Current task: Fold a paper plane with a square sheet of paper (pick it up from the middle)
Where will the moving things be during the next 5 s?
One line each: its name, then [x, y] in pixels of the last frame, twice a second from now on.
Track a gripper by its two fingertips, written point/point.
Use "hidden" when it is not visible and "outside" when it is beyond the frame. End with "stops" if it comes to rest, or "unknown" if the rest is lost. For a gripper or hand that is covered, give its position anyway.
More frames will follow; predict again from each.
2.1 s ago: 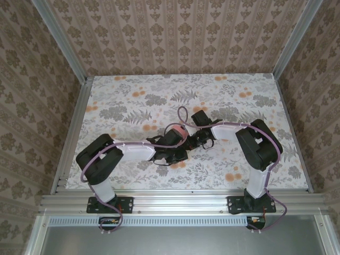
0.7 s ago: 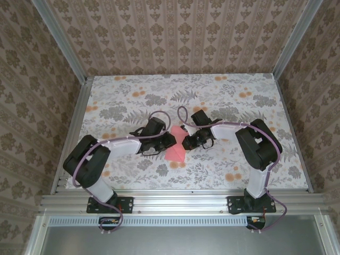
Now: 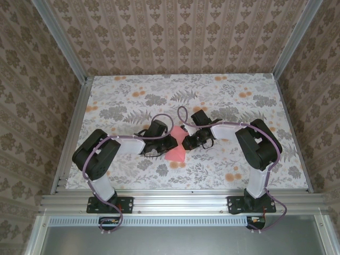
robot's right gripper: [183, 147]/[184, 147] [182, 146]/[186, 144] [182, 150]/[183, 150] [180, 160]/[180, 160] [180, 160]/[180, 160] [181, 162]/[181, 162] [183, 162]/[183, 162] [179, 157]/[180, 157] stops

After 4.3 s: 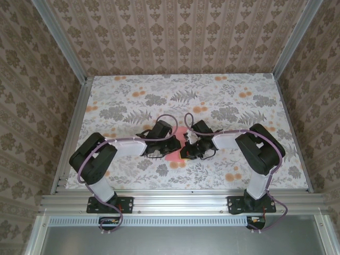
robot's left gripper: [178, 147]/[180, 147] [176, 149]/[177, 148] [171, 144]/[173, 143] [167, 140]/[168, 139] [170, 138]/[172, 137] [174, 143]/[175, 142] [169, 139]/[170, 138] [176, 141]/[178, 140] stops

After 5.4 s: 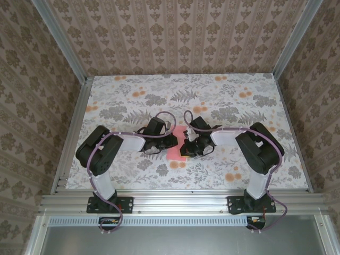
pink sheet of paper: [178, 143] [178, 143] [178, 143] [178, 144] [177, 144] [177, 144] [177, 144] [178, 144] [179, 143] [181, 143] [186, 144]
robot's left gripper: [176, 143]/[177, 143] [176, 143]/[177, 143] [176, 143]/[177, 143] [176, 143]/[177, 143] [175, 144]/[176, 143] [174, 140]/[176, 139] [173, 144]/[175, 143] [173, 146]/[174, 146] [173, 146]/[175, 146] [170, 138]/[174, 137] [145, 135]/[150, 133]
robot's right gripper: [180, 156]/[181, 156] [182, 160]/[183, 160] [183, 161]/[183, 161] [185, 161]/[187, 162] [183, 147]/[189, 148] [183, 148]/[188, 150] [183, 148]/[187, 149] [181, 145]/[186, 147] [181, 146]/[183, 148] [188, 144]/[188, 144] [216, 128]/[216, 128]

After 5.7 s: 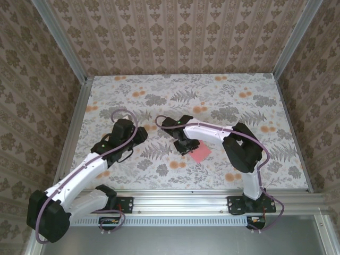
robot's left gripper: [138, 134]/[144, 131] [159, 137]/[165, 135] [173, 147]/[180, 145] [175, 144]/[182, 141] [178, 142]/[183, 141] [181, 144]/[185, 143] [178, 143]/[183, 142] [183, 140]/[185, 139] [183, 142]/[185, 142] stops
robot's right gripper: [186, 152]/[192, 149] [192, 140]/[201, 141] [196, 141]/[203, 143] [198, 150]/[203, 152] [199, 149]/[205, 150] [198, 150]/[204, 152] [198, 150]/[203, 152] [200, 150]/[206, 152] [203, 159]/[210, 162] [202, 160]/[208, 162] [198, 157]/[203, 159]

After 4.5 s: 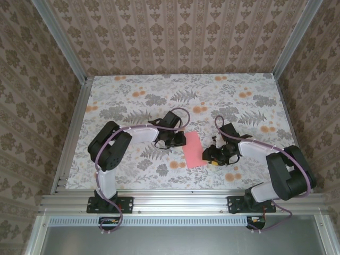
pink sheet of paper: [194, 149] [194, 149] [193, 150] [192, 150] [192, 148] [191, 146] [191, 144] stops
robot's left gripper: [182, 144]/[184, 144] [183, 144]/[184, 144] [183, 144]/[184, 144] [180, 144]/[185, 144] [187, 151]/[194, 155] [192, 159]/[199, 167] [190, 155]/[196, 161] [192, 155]/[194, 157] [192, 154]/[192, 154] stops
robot's right gripper: [202, 160]/[208, 162] [198, 157]/[204, 159] [196, 149]/[201, 151] [199, 152]/[199, 152] [196, 150]/[196, 151] [196, 149]/[196, 149] [196, 149]/[196, 149] [196, 149]/[196, 149] [197, 146]/[200, 149] [198, 136]/[199, 137] [194, 137]/[195, 137]

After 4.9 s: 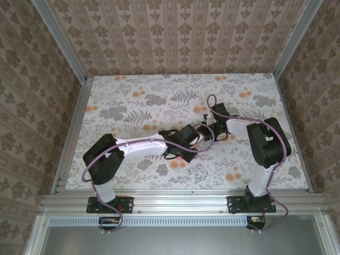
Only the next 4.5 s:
robot's left gripper: [192, 154]/[192, 154] [190, 149]/[190, 149] [188, 147]/[188, 148] stops

